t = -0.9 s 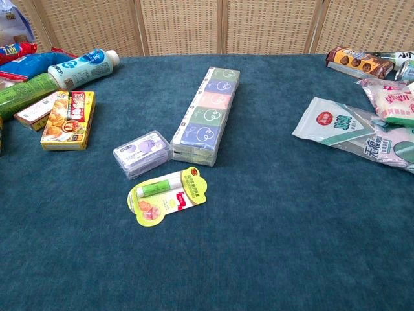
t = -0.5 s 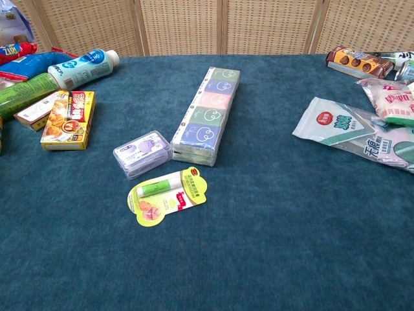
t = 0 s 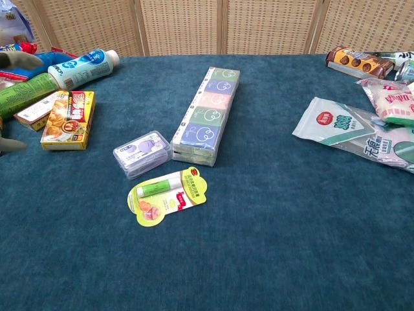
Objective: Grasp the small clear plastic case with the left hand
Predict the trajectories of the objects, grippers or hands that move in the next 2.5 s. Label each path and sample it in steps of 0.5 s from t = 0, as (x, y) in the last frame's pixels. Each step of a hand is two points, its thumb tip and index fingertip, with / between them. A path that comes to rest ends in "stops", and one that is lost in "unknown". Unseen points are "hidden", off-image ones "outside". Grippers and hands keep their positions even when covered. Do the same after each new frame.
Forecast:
small clear plastic case: (143, 154) (143, 154) (143, 154) (144, 154) (134, 125) (95, 44)
left hand: (25, 146)/(43, 63) (134, 170)/(148, 100) (148, 173)/(157, 111) (160, 174)/(168, 125) (161, 142)/(160, 107) (133, 64)/(127, 25)

